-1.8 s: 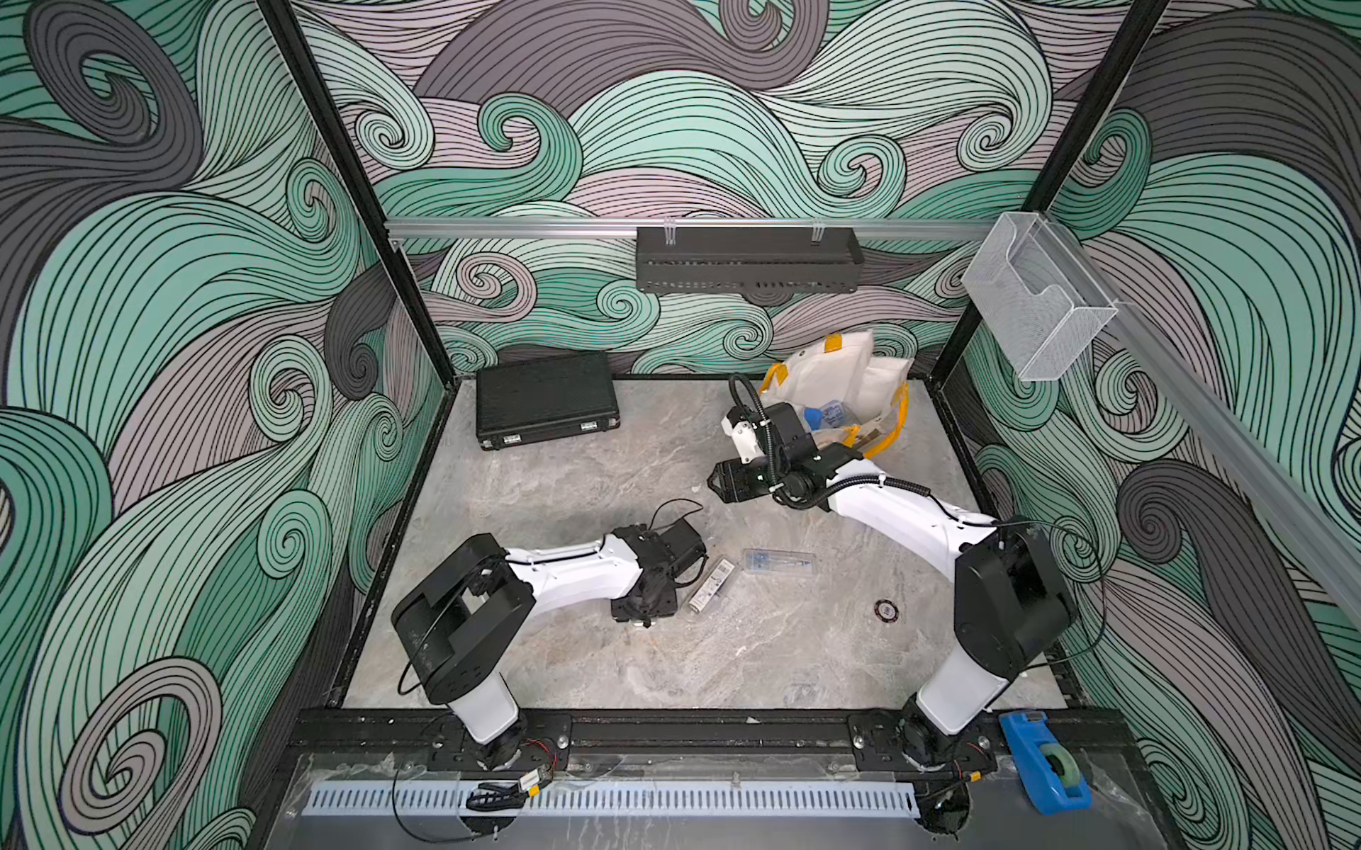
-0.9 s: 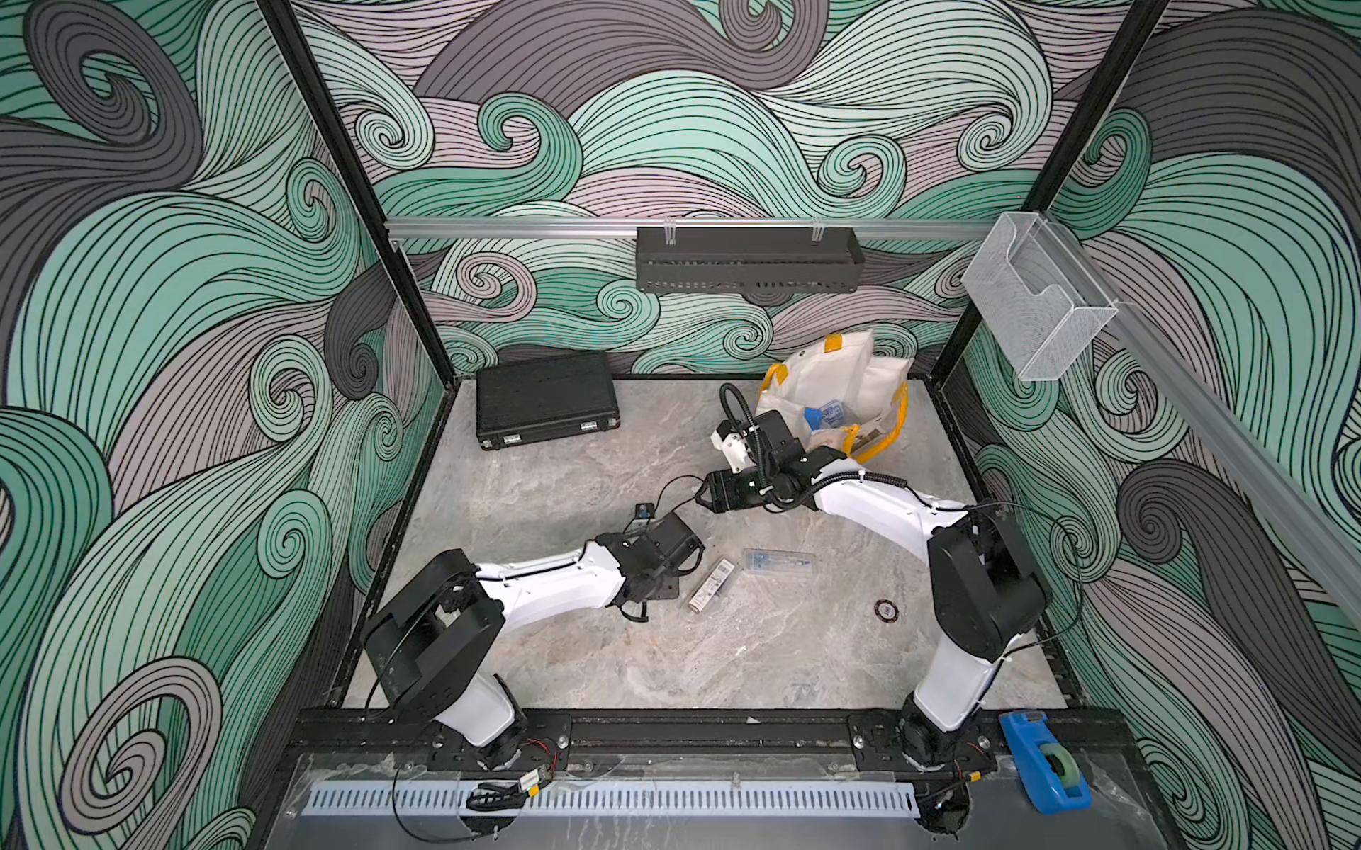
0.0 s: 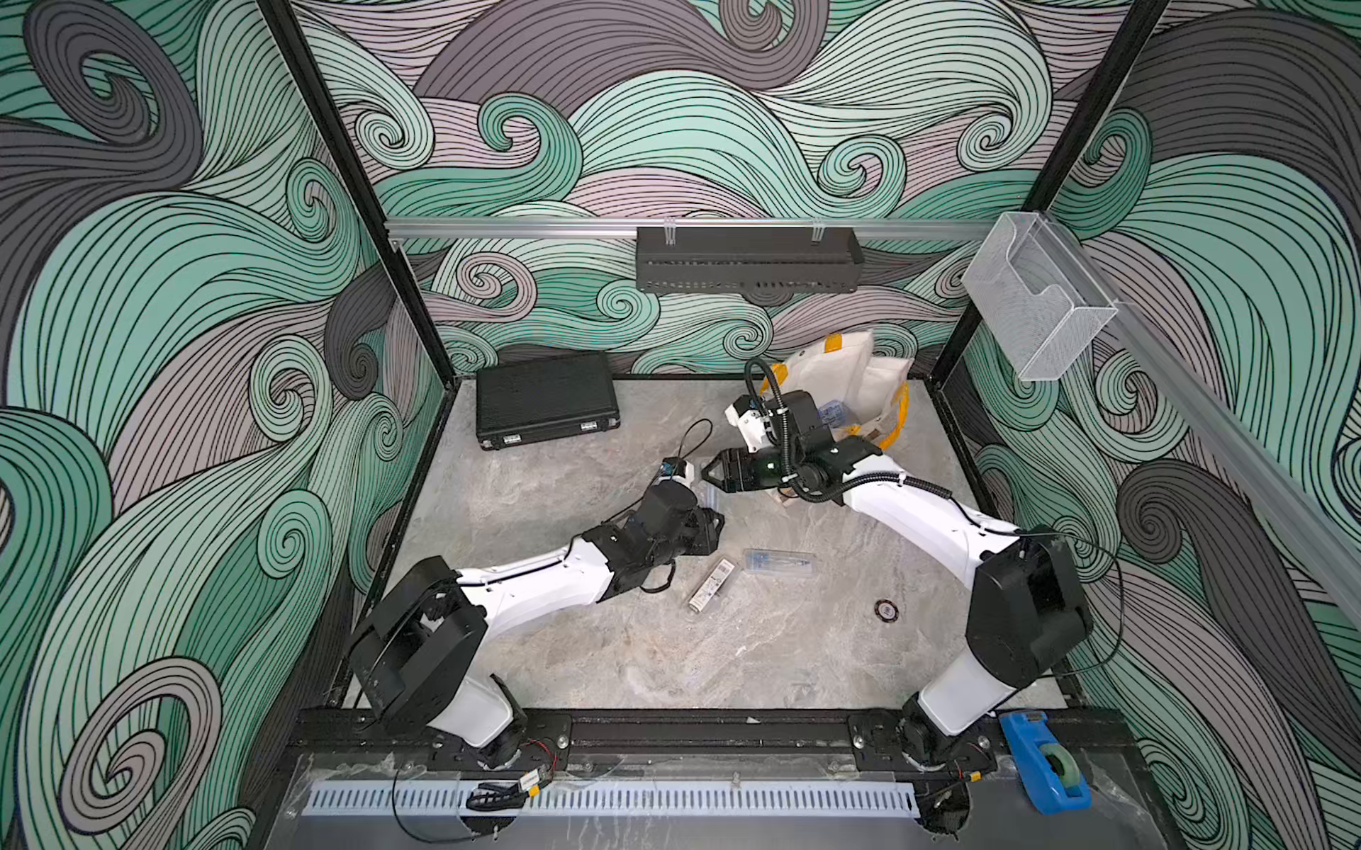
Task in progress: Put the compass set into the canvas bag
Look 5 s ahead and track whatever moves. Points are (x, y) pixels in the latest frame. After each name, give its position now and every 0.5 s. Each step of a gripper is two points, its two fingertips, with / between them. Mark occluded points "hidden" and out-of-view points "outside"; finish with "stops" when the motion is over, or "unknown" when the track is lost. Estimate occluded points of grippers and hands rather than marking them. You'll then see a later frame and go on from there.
clear plastic compass case: (706, 499) (712, 496) (718, 490) (739, 462) (819, 387) (831, 404) hidden hidden hidden hidden hidden
robot's left gripper: (699, 520)/(723, 520) (709, 518)/(732, 518) (707, 517)/(735, 516) (695, 512)/(742, 517) (691, 502)/(738, 509) (688, 508)/(736, 515) (679, 528)/(727, 536) (680, 529)/(728, 537) (678, 530)/(725, 539) (671, 547)/(716, 559) (688, 582)/(727, 609)
robot's right gripper: (703, 475)/(727, 473) (702, 462)/(714, 461) (705, 461)/(712, 461) (724, 421)/(731, 421) (828, 339)/(836, 341) (833, 370)/(841, 373) (817, 393)/(824, 395) (802, 374)/(828, 379) (762, 424)/(789, 418) (733, 506)/(758, 496) (746, 520)/(772, 516)

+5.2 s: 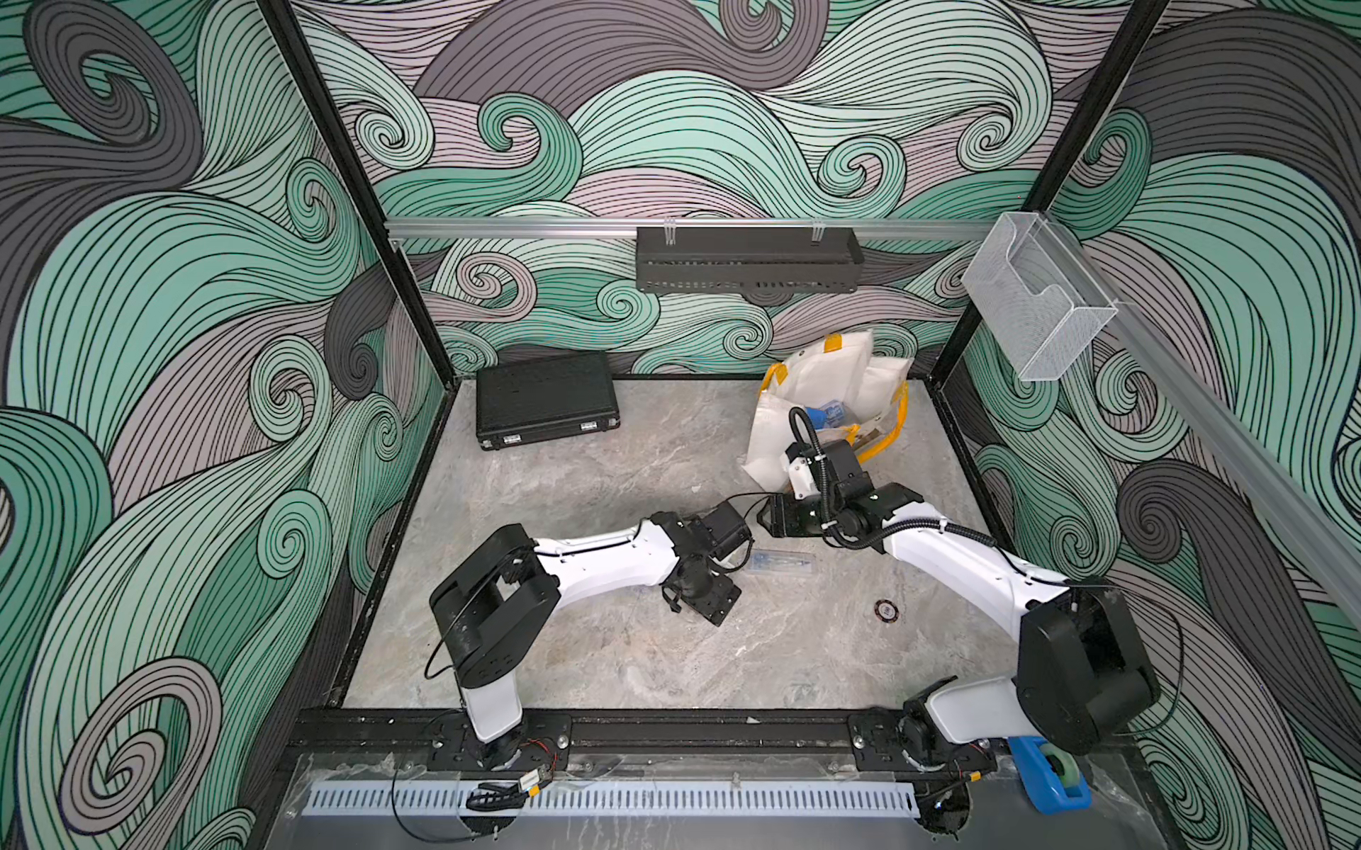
pinkish-white compass case: hidden hidden hidden hidden hidden (712, 501) (714, 501) (734, 467) (788, 387) hidden hidden
robot's left gripper: (687, 585)/(724, 612) (687, 593)/(713, 612) (691, 591)/(711, 604) (677, 562)/(699, 568) (691, 536)/(713, 541) (703, 525)/(725, 530) (706, 522)/(727, 527) (690, 516)/(737, 525) (675, 505)/(723, 515) stops
robot's right gripper: (758, 519)/(785, 519) (766, 517)/(792, 519) (764, 515)/(790, 517) (756, 515)/(781, 516) (738, 510)/(760, 514) (715, 485)/(735, 488) (713, 482)/(721, 483) (717, 477)/(723, 477) (764, 368)/(772, 367) (845, 337)/(854, 338) (808, 387)/(828, 389)

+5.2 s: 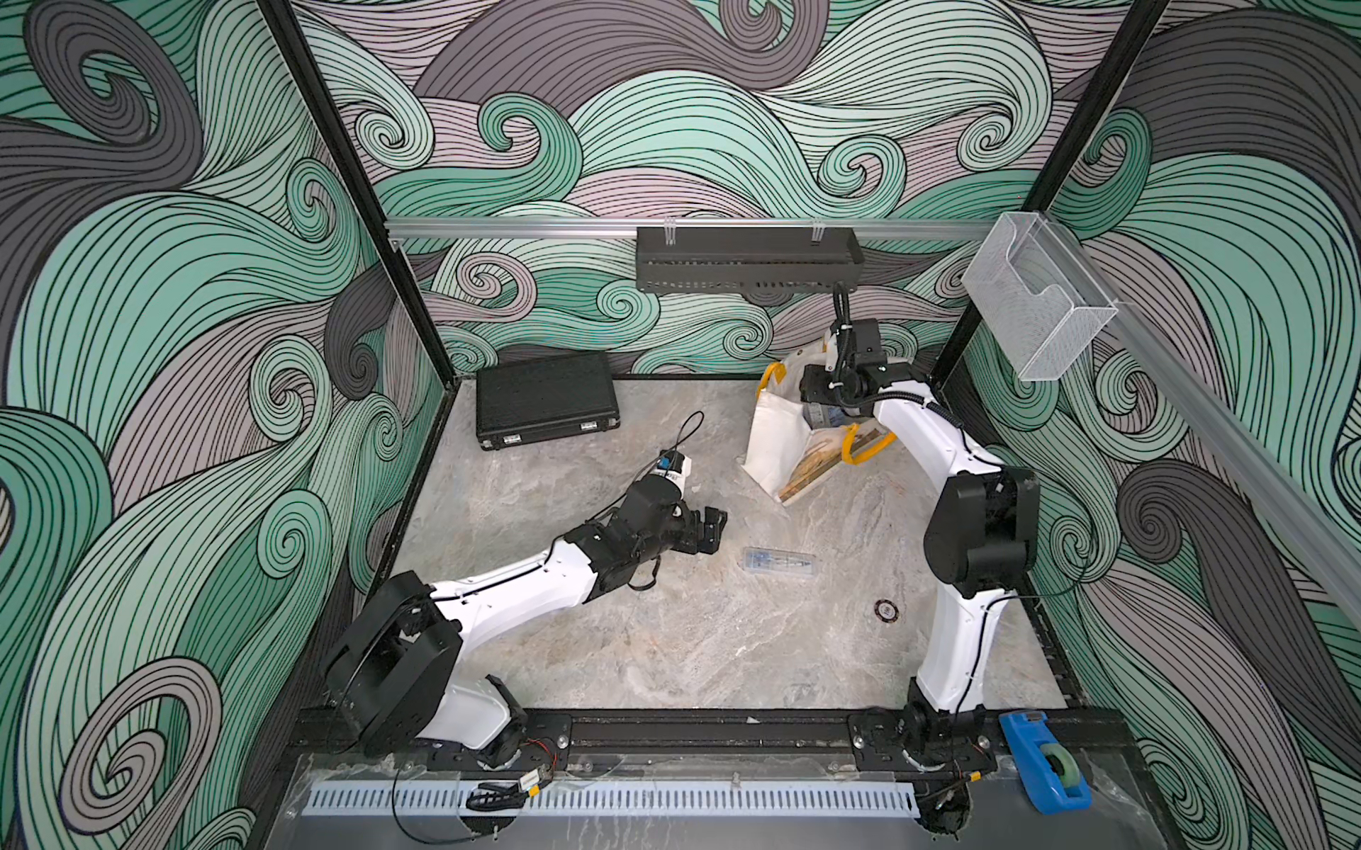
clear case with blue compass: (780, 561) (780, 561) (780, 561) (780, 561) (780, 561) (774, 551) (761, 475) (800, 374) (819, 404) hidden (827, 414)
robot's left gripper: (678, 508)/(726, 516) (675, 503)/(724, 510) (636, 497)/(686, 498) (607, 501)/(658, 498) (606, 501)/(657, 497) (604, 501)/(656, 497) (602, 501)/(653, 497) (601, 501)/(653, 495) (593, 502)/(644, 494) (576, 502)/(629, 492) (487, 519)/(544, 491)
robot's right gripper: (803, 384)/(830, 388) (793, 371)/(824, 367) (733, 509)/(756, 480) (759, 589)/(770, 550) (773, 584)/(782, 552) (769, 575)/(773, 557) (733, 488)/(741, 469) (803, 368)/(819, 356) (805, 422)/(823, 413) (800, 402)/(845, 382) (827, 440)/(880, 429)

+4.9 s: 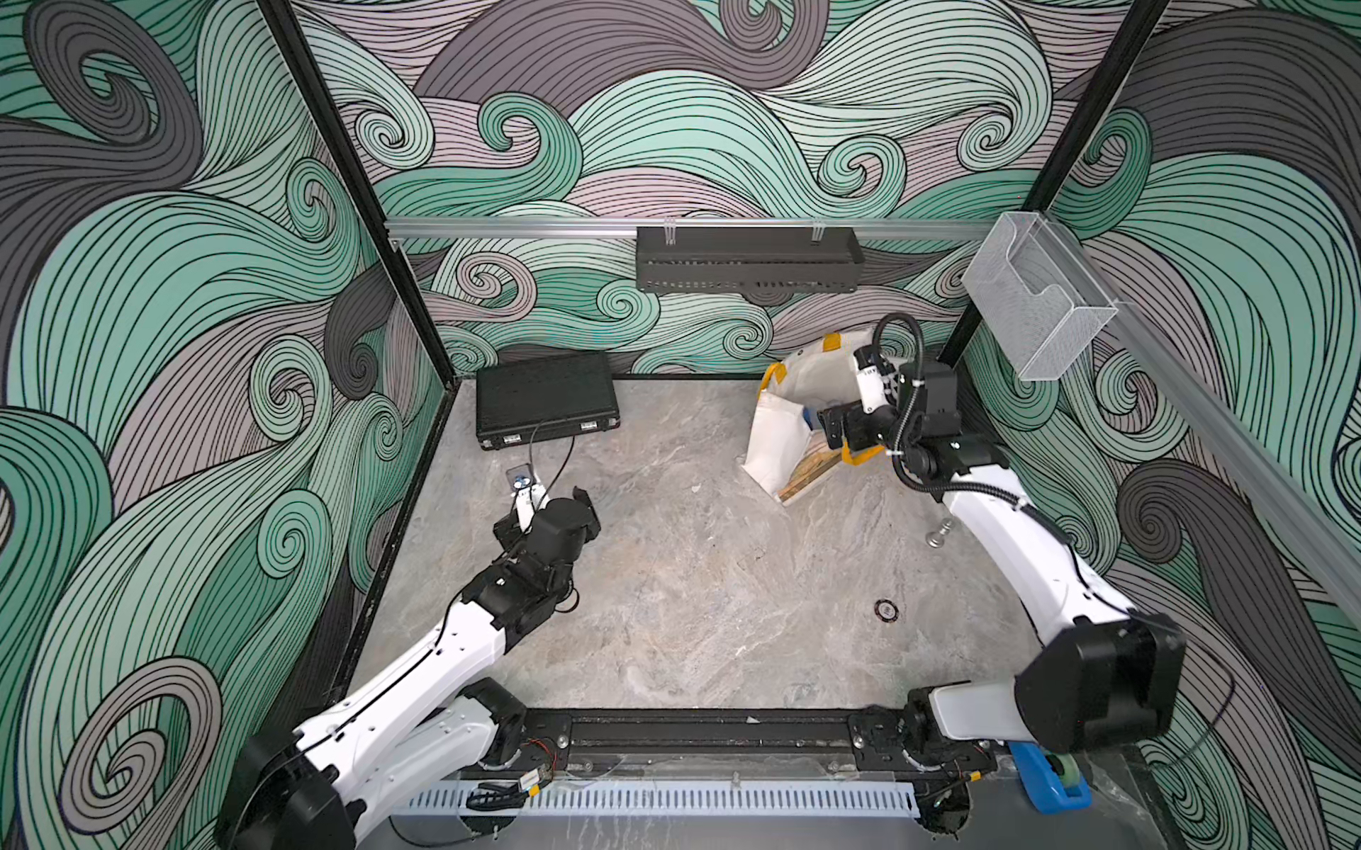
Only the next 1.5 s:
robot's left gripper: (517, 512)/(573, 490) (452, 533)/(509, 504) (452, 524)/(508, 503) (479, 506)/(531, 493)
robot's right gripper: (820, 416)/(872, 400) (841, 514)/(895, 514) (846, 492)/(899, 495) (849, 489)/(901, 492)

